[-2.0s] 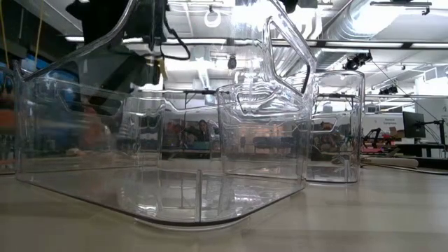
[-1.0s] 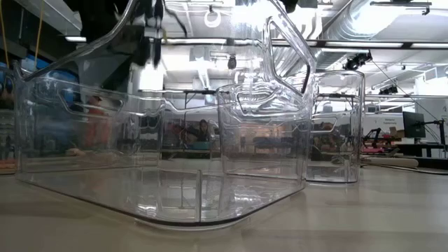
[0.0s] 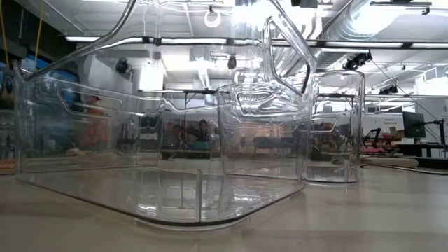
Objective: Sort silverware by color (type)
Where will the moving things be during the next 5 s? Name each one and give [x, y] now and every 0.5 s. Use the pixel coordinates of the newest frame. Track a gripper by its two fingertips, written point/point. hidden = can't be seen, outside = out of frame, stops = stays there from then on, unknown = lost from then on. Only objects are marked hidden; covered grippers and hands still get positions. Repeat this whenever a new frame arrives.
robot's right gripper: outside outside outside outside [337, 91]/[356, 92] [372, 129]/[395, 135] [375, 137]/[397, 145] [378, 140]/[399, 148] [384, 148]/[403, 154] [385, 149]/[395, 153] [385, 155]/[395, 158]

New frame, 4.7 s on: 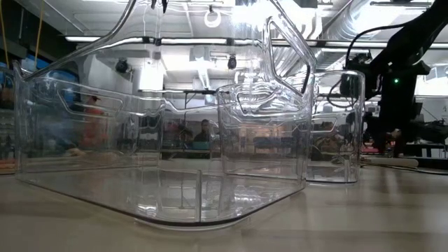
pink utensil: [377, 150] [377, 150] [377, 150] [377, 150] [377, 150] [377, 150] [377, 150] [377, 150] [377, 148] [378, 140] [374, 125]
robot's right gripper: [384, 155]/[395, 158] [385, 155]/[395, 158] [388, 152]/[389, 152] [387, 144]/[387, 144] [379, 144]/[389, 147] [383, 145]/[400, 152] [385, 151]/[397, 157] [388, 155]/[394, 158] [387, 154]/[387, 155] [388, 136]/[388, 136] [379, 118]/[379, 118]

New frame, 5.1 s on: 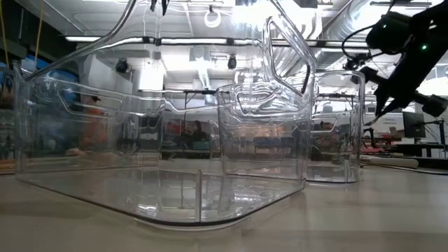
pink utensil: [372, 121] [359, 64] [316, 33] [280, 14] hidden [228, 4] [228, 8] [217, 11] [187, 13] [129, 47] [72, 80]
robot's left gripper: outside outside outside outside outside outside outside outside outside [153, 8]/[153, 8] [73, 78]/[73, 78]
robot's right gripper: [379, 114]/[379, 114] [360, 58]/[360, 58] [323, 26]/[323, 26] [283, 15]/[283, 15] outside outside outside outside outside/[281, 9] [276, 1]/[283, 18] [276, 3]/[283, 20]

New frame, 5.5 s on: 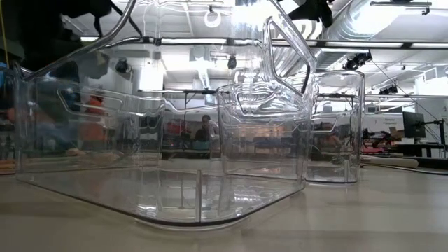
pink utensil: [14, 113] [11, 133] [8, 152] [6, 164] stops
robot's left gripper: [68, 111]/[68, 111] [70, 129]/[70, 129] [74, 130]/[76, 130] [70, 100]/[80, 94] outside outside outside outside [137, 78]/[147, 75] [123, 122]/[133, 122] [121, 141]/[132, 142]

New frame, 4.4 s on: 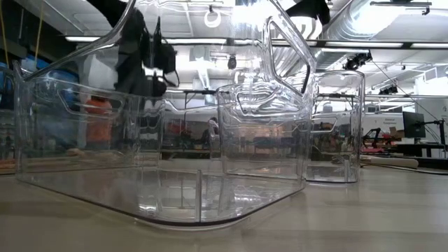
dark fork: hidden hidden hidden hidden hidden hidden [146, 153] [146, 153] [151, 146] [154, 89] [158, 32]
robot's left gripper: [125, 117]/[135, 116] [121, 139]/[132, 140] [125, 136]/[136, 136] [131, 137]/[140, 138] [133, 138]/[140, 138] [131, 139]/[138, 139] [124, 147]/[130, 148] [127, 147]/[127, 147] [136, 137]/[136, 137] [166, 81]/[166, 81] outside

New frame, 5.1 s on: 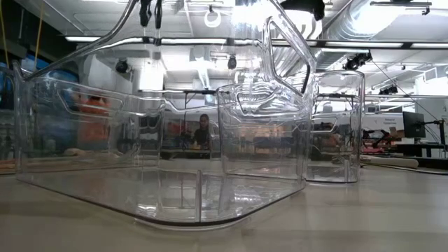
dark fork: [158, 21] [162, 6] [164, 4] hidden hidden hidden hidden hidden hidden hidden hidden
robot's left gripper: outside outside [143, 22]/[143, 22] [72, 98]/[72, 98] [76, 114]/[76, 114] [68, 118]/[72, 117] [70, 108]/[76, 105] [141, 30]/[145, 19] outside outside outside
robot's right gripper: outside/[277, 6] outside outside [258, 1]/[262, 17] outside/[260, 14] outside/[260, 14] outside/[260, 14] outside/[260, 14] outside/[260, 11] outside/[265, 3] [279, 26]/[290, 37]

